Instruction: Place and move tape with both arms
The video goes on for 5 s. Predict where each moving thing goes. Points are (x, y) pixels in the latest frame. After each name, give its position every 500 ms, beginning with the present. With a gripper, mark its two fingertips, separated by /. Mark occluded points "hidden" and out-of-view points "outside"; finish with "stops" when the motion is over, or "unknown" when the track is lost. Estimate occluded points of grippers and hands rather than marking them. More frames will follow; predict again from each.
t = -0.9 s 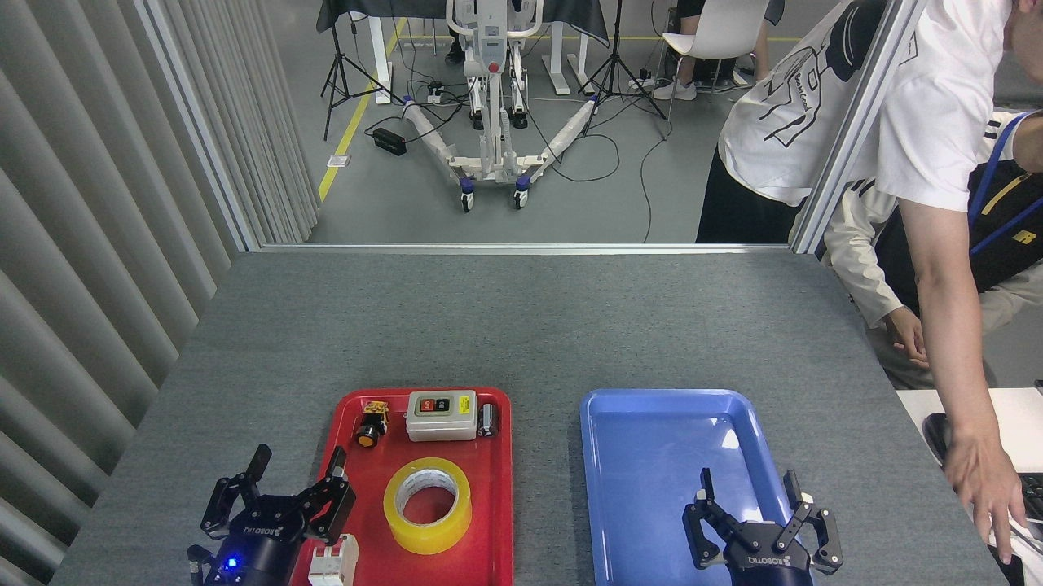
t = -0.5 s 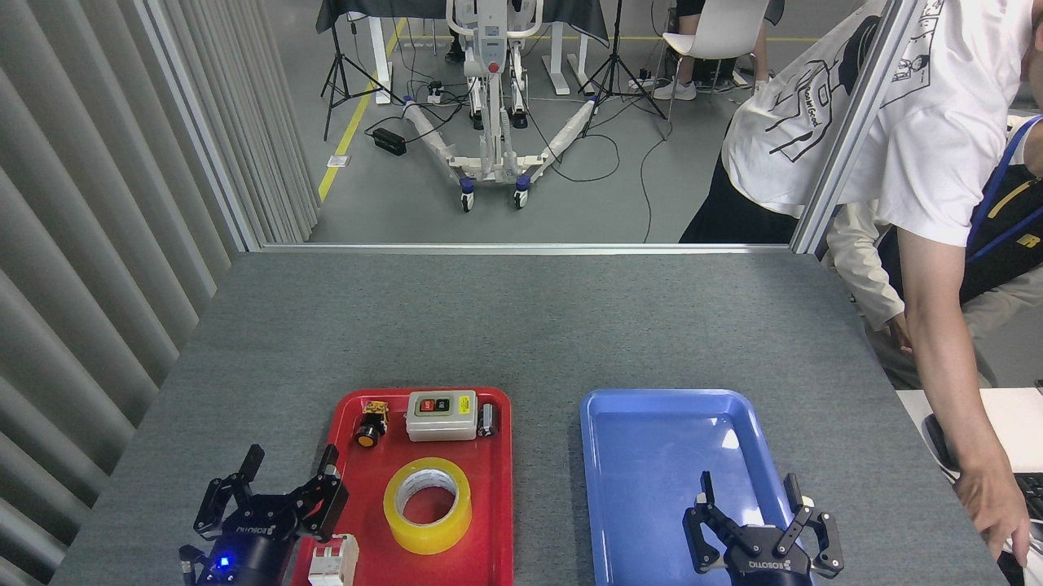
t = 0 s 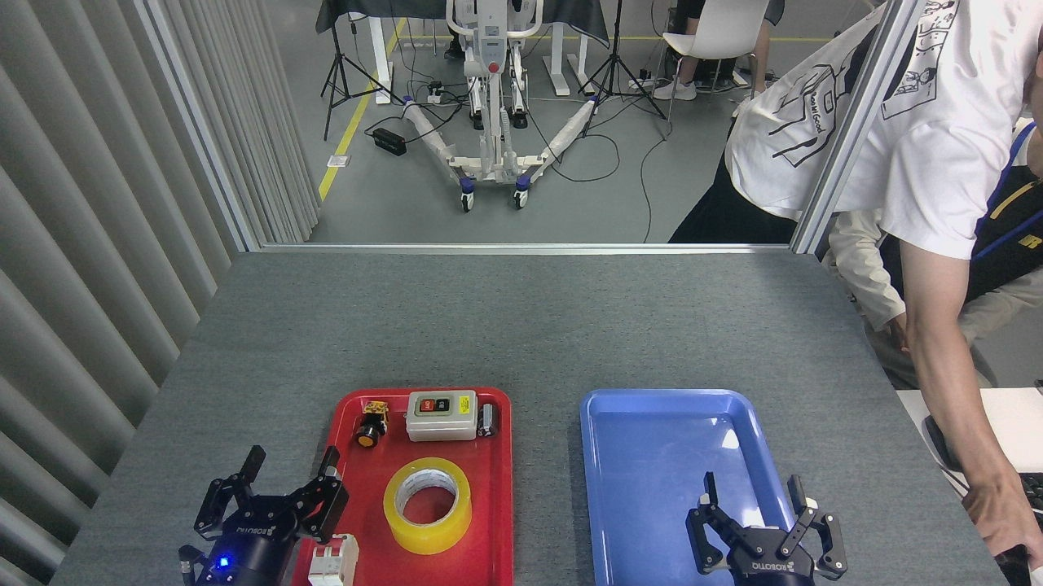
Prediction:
yellow tape roll: (427, 505) (427, 505) (427, 505) (428, 505) (448, 501) (522, 464) (569, 478) (589, 499) (612, 506) (693, 490) (753, 476)
robot's left gripper: (265, 444)/(334, 445) (305, 418)/(371, 426) (366, 452)/(426, 468) (382, 478)/(428, 489) (411, 500)/(411, 500) (510, 444)/(510, 444) (556, 462)/(556, 462) (574, 484)/(574, 484) (552, 473)/(571, 488) (418, 383)/(439, 387) (314, 423)/(386, 430)
robot's right gripper: (789, 479)/(710, 477) (796, 483)/(717, 481) (802, 486)/(724, 481) (798, 486)/(721, 480) (799, 485)/(722, 479) (795, 479)/(718, 480) (703, 497)/(648, 547) (585, 515)/(556, 551) (560, 538)/(560, 538) (650, 481)/(650, 481) (705, 482)/(705, 482)

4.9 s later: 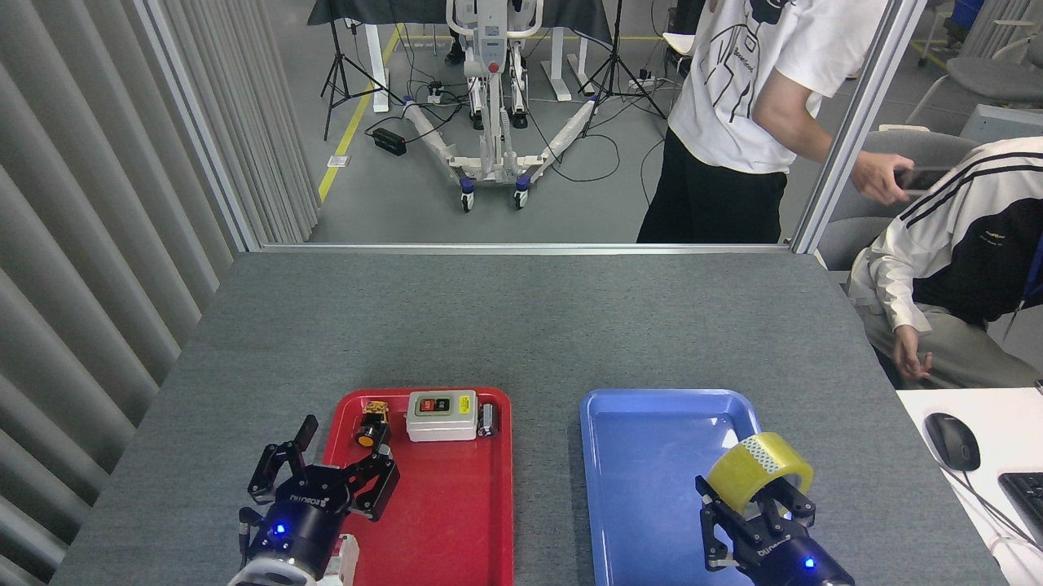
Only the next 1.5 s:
yellow tape roll: (759, 474) (725, 489) (676, 507) (663, 512)
robot's right gripper: (706, 479)/(706, 479) (696, 496)/(664, 509) (696, 491)/(637, 512) (735, 432)/(669, 449)

